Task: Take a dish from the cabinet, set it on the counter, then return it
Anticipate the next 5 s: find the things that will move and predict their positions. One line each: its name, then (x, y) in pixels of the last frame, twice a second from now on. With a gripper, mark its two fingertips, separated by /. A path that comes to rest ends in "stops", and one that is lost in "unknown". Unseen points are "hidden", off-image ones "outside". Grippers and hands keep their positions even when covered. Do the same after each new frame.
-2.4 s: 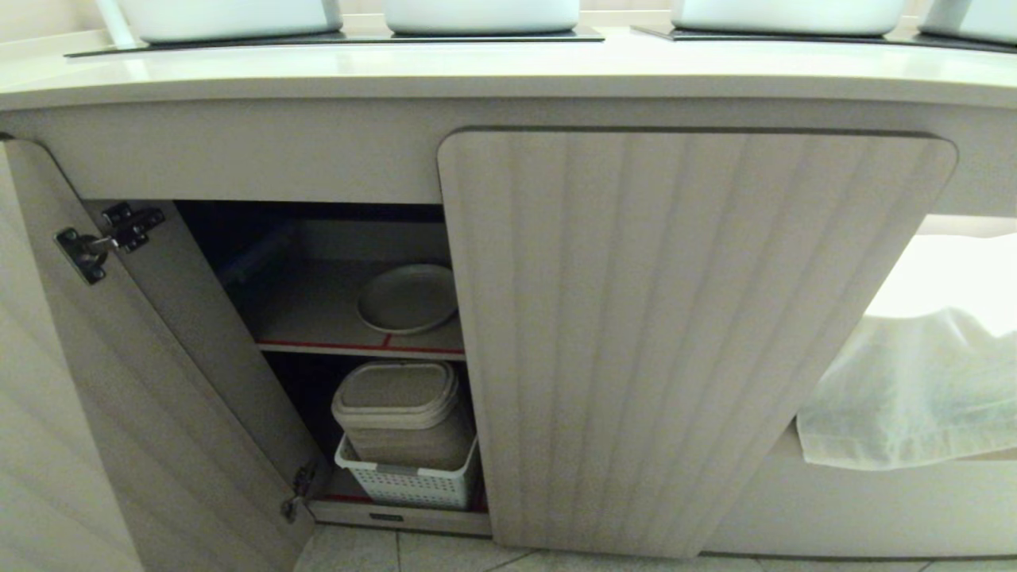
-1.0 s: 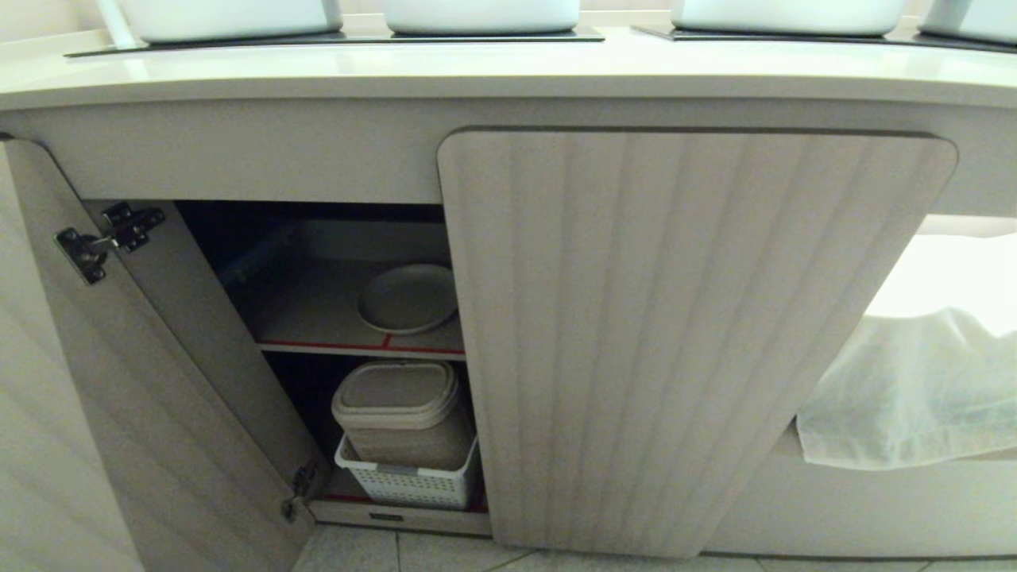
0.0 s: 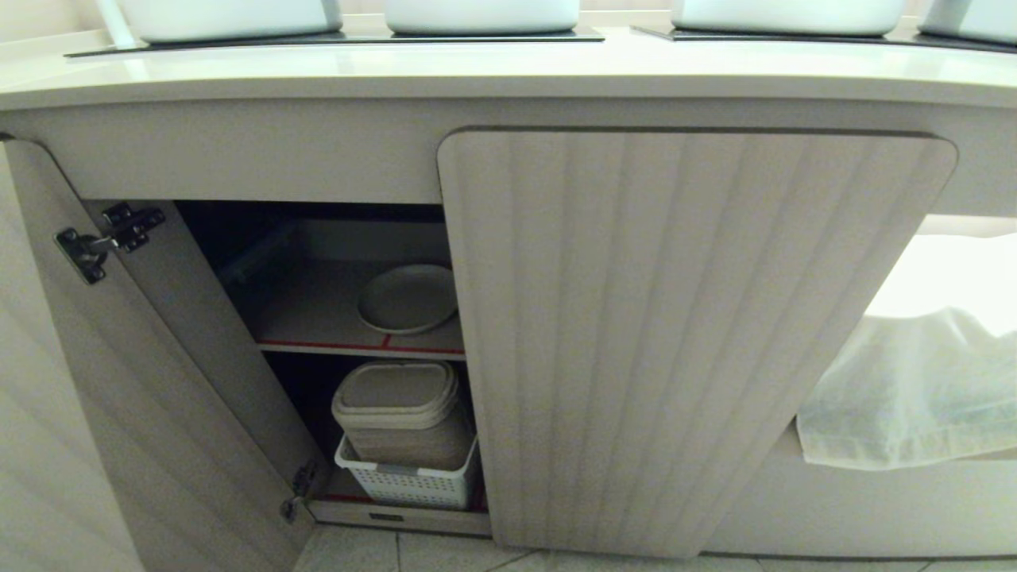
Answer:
ribbed beige cabinet door: (103, 405) (103, 405) (103, 405) (105, 403) (124, 373) (144, 342) (157, 323) (160, 319) stops

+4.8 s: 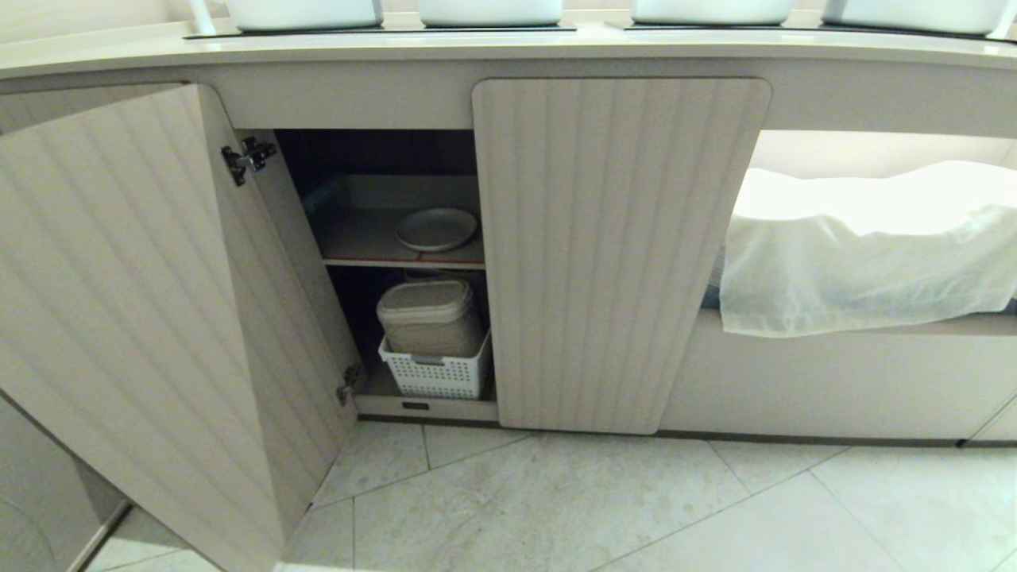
ribbed beige cabinet door: (164, 313) (164, 313) (164, 313) (164, 313) (164, 313) (171, 313) (207, 304) (252, 300) (286, 300) stops

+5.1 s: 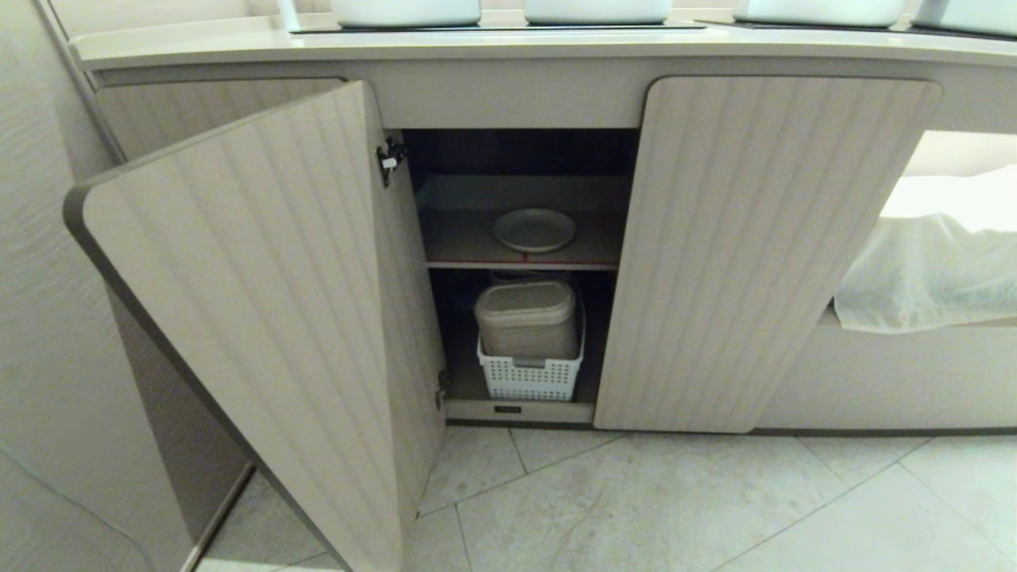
robot's left gripper: outside outside outside outside outside outside outside outside outside (32, 298)/(35, 296) (72, 303)/(74, 302)

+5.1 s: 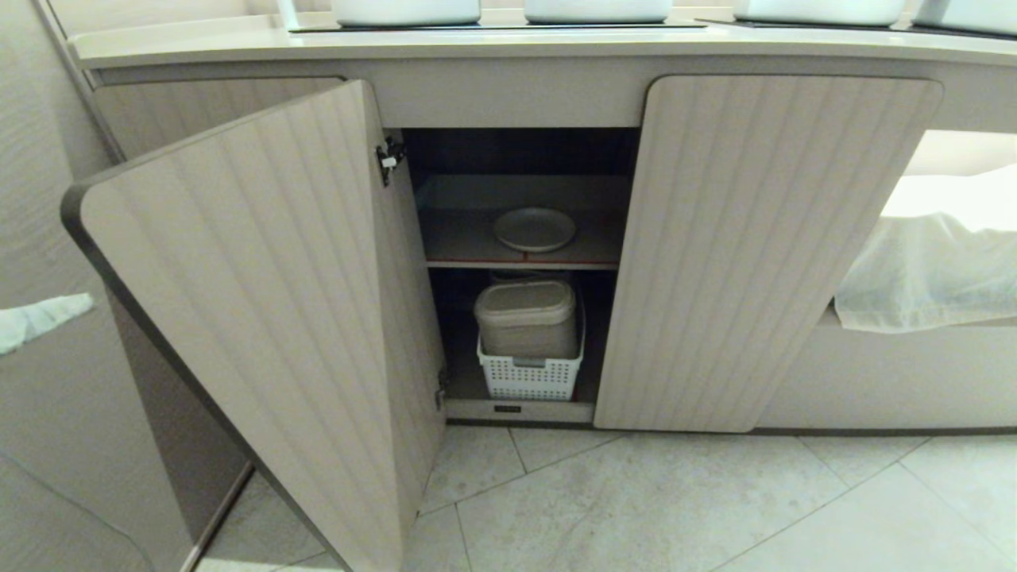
ribbed beige cabinet door: (280, 300) (280, 300) (282, 300) (285, 300) (297, 300) (317, 300) (338, 300) (359, 300) (379, 300) (399, 300) (418, 299)
robot's left gripper: (75, 304)/(77, 302) (113, 302)/(115, 301) (147, 298)/(149, 297) (168, 287)/(169, 286) (190, 285)/(191, 285) (219, 285)/(220, 285) (241, 286)/(242, 286) (296, 293)/(297, 293) (334, 306)/(336, 306) (365, 302)/(367, 302) (399, 280)/(401, 280)

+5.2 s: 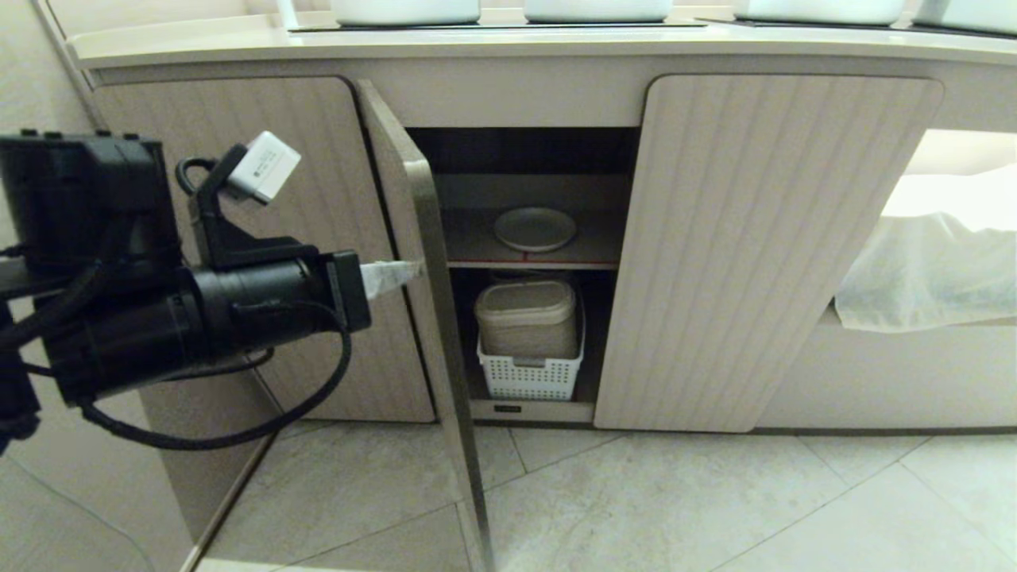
ribbed beige cabinet door: (426, 299) (463, 295) (493, 283) (499, 275) (505, 267) (507, 259) (507, 253) (507, 248) stops
robot's left gripper: (416, 270)/(419, 270) (473, 255)/(476, 254) (526, 224)/(529, 224) (555, 182)/(557, 181) (550, 199)/(552, 198) (512, 243)/(514, 243) (444, 249)/(447, 249) (391, 269)/(394, 269) (312, 281)/(315, 281) (260, 349)/(264, 349) (149, 426)/(153, 425)

